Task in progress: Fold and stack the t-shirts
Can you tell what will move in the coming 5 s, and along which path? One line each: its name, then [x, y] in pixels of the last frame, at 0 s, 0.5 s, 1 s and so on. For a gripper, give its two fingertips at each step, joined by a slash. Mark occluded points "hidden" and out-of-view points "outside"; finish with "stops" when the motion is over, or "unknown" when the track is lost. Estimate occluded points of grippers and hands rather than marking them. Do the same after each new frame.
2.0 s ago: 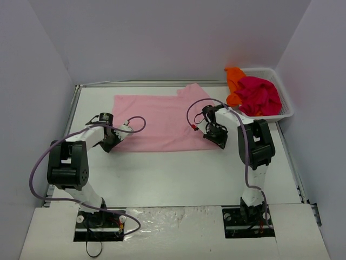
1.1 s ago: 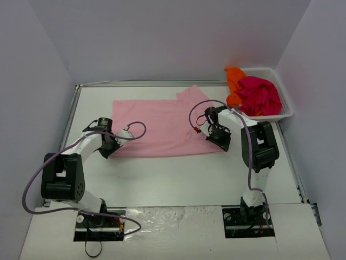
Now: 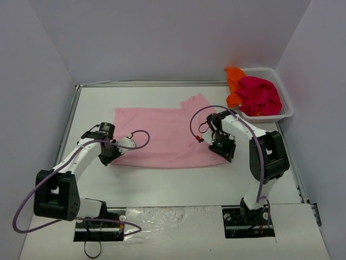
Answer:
robot's left gripper: [107, 162]/[108, 163] [103, 160]/[107, 167] [105, 133]/[112, 140] [110, 105]/[119, 108] [109, 108]/[118, 109] [111, 109]/[119, 109] [113, 111]/[121, 110] [118, 111]/[120, 111] [119, 112]/[119, 111] [119, 114]/[119, 114] [117, 115]/[118, 115]
robot's right gripper: [229, 162]/[231, 158] [229, 164]/[233, 155] [220, 135]/[224, 127] [206, 100]/[213, 92] [205, 107]/[211, 100] [207, 108]/[214, 101] [207, 108]/[214, 101] [207, 110]/[213, 104] [208, 105]/[214, 99] [204, 91]/[212, 88] [193, 98]/[201, 95]

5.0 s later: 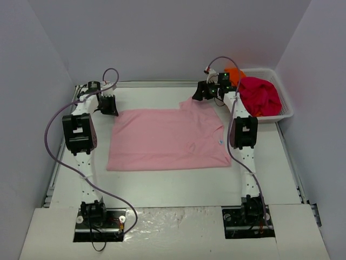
robot's right gripper: [193, 98]/[201, 95] [193, 97]/[200, 95] [194, 96]/[202, 94] [195, 95]/[203, 94] [195, 96]/[201, 95] [195, 97]/[198, 97] [196, 97]/[197, 97] [197, 97]/[198, 97] [198, 96]/[199, 95] [201, 87]/[201, 86] [202, 90]/[203, 90]

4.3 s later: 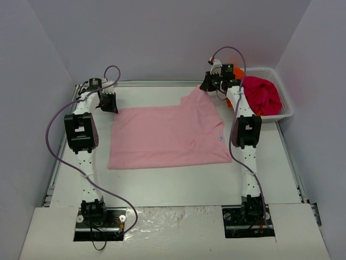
pink t-shirt: [171, 133] [171, 133] [172, 132] [172, 132] [172, 134] [172, 135] [172, 138] [171, 140] [171, 141] stops
robot's left gripper: [117, 113]/[118, 113] [116, 110]/[116, 110] [114, 110]/[115, 110] [113, 111]/[114, 112] [114, 114]/[114, 114] [113, 117]/[114, 117] [113, 120]/[114, 120] [113, 121]/[113, 122] [112, 124]/[113, 124] [113, 128]/[113, 128] [113, 129]/[114, 130]
robot's right gripper: [200, 88]/[201, 88] [201, 90]/[202, 90] [204, 86]/[205, 86] [207, 89]/[208, 89] [207, 93]/[208, 92] [209, 96]/[210, 96] [212, 102]/[213, 102] [213, 107]/[214, 107] [213, 111]/[214, 111] [214, 116]/[215, 115] [214, 122]/[215, 121]

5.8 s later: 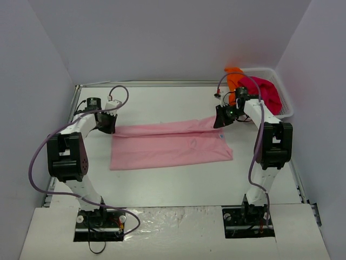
robot's left gripper: [113, 132]/[114, 132] [114, 134]/[115, 134] [115, 136]/[116, 136] [113, 134]/[114, 135] [108, 134]/[113, 137] [108, 134]/[113, 136] [112, 128]/[117, 130] [111, 143]/[114, 144] [106, 144]/[109, 146] [100, 128]/[103, 129] [89, 132]/[93, 133]
robot's right gripper: [214, 127]/[215, 127] [214, 130]/[215, 129] [214, 133]/[215, 133] [214, 138]/[216, 137] [214, 145]/[217, 144] [216, 142]/[218, 140] [215, 137]/[218, 136] [215, 137]/[218, 136] [215, 137]/[218, 136] [211, 130]/[215, 127] [200, 135]/[203, 132]

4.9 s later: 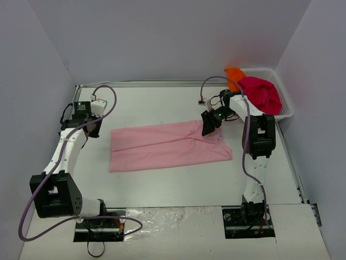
robot's left gripper: [91, 131]/[95, 132] [86, 133]/[90, 134] [84, 135]/[88, 136] [85, 138]/[89, 139] stops
robot's right gripper: [202, 135]/[204, 132] [198, 136]/[198, 135] [193, 144]/[193, 143] [191, 149]/[191, 149] [189, 147]/[189, 146] [187, 143]/[188, 142] [187, 144]/[187, 143] [185, 135]/[186, 132] [185, 130]/[187, 126] [191, 133]/[193, 130] [192, 136]/[193, 134]

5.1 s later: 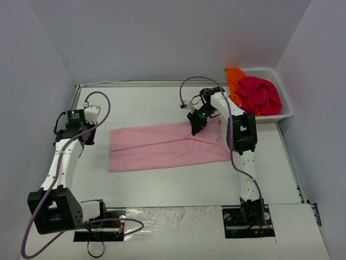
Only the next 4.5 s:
robot's left gripper: [85, 138]/[89, 139] [85, 138]/[89, 139] [86, 138]/[91, 139] [85, 138]/[92, 139] [85, 138]/[93, 139] [86, 135]/[96, 138] [114, 131]/[115, 131] [120, 136]/[121, 137] [122, 137]/[123, 137] [118, 139]/[118, 139]
robot's right gripper: [192, 135]/[193, 134] [192, 133]/[192, 133] [194, 141]/[194, 140] [191, 147]/[191, 144] [189, 148]/[190, 146] [200, 133]/[201, 131] [214, 147]/[215, 146] [220, 153]/[220, 152] [220, 158]/[221, 158] [220, 159]/[221, 158]

